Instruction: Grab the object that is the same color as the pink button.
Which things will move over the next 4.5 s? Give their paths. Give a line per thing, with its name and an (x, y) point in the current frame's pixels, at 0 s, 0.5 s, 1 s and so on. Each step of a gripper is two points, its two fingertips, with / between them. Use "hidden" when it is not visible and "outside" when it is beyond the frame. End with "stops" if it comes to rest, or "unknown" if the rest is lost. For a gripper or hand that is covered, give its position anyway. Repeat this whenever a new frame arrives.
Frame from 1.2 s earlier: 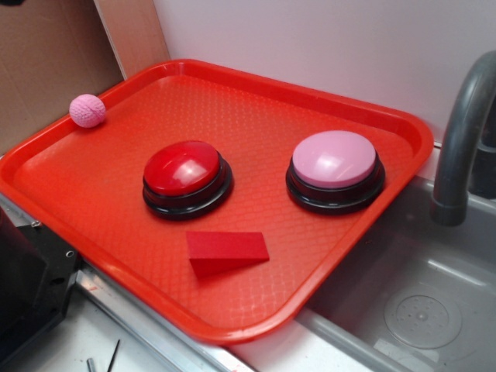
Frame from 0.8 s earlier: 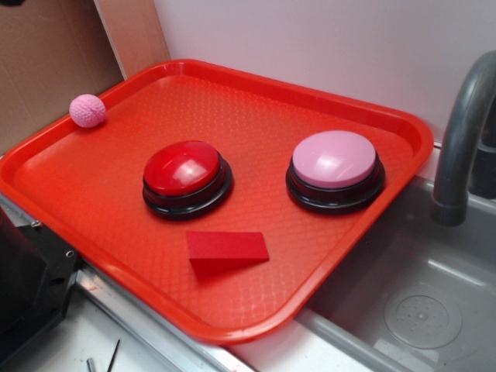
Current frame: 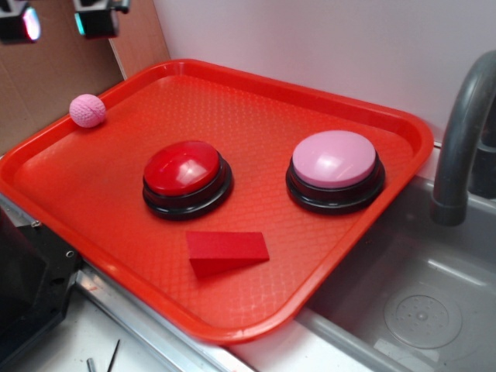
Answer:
pink dimpled ball: (88, 111) (88, 111) (88, 111) (88, 111) (90, 110) (90, 104) (73, 83) (78, 43) (114, 11) (118, 1)
robot's right gripper: (31, 35)/(97, 30) (12, 41)/(79, 29) (31, 92)/(92, 82) (57, 111)/(106, 90) (66, 120)/(111, 99) (79, 126)/(122, 107) (73, 112)/(105, 100) (69, 66)/(107, 59) (123, 9)/(162, 5) (120, 14)/(153, 15)

